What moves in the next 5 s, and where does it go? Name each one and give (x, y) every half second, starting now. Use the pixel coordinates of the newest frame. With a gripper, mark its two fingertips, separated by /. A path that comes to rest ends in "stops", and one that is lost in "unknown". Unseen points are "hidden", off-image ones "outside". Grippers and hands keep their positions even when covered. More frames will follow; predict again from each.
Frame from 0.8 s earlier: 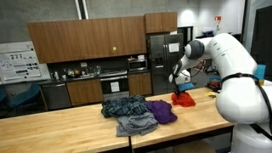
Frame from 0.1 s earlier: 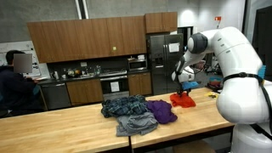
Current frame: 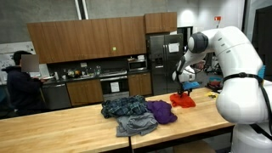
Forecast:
red-orange cloth: (183, 100) (183, 100) (183, 101) (184, 101) (184, 101) (184, 100) (184, 100) (184, 100) (182, 98) (179, 94) (173, 90)
gripper: (188, 96)/(181, 98) (189, 97)/(180, 97) (191, 100)/(182, 100) (193, 101)/(184, 102) (192, 102)/(184, 103) (192, 102)/(184, 103) (190, 102)/(186, 103) (189, 102)/(187, 102) (188, 100)/(185, 100) (184, 93)/(182, 93) (176, 87)/(174, 87)

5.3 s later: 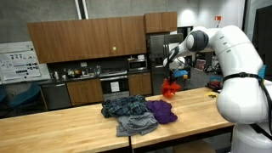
red-orange cloth: (170, 88) (164, 87) (159, 88) (156, 88) (156, 89) (153, 92) (153, 94) (155, 98) (157, 103) (160, 108) (160, 108)
gripper: (173, 85)/(171, 85) (167, 83)/(165, 84) (162, 84)/(160, 85) (159, 83)/(158, 84) (159, 85)/(157, 86) (156, 87)/(154, 89) (156, 90)/(154, 91) (158, 92)/(156, 94) (159, 91)/(155, 94) (162, 87)/(154, 91) (166, 82)/(158, 85)

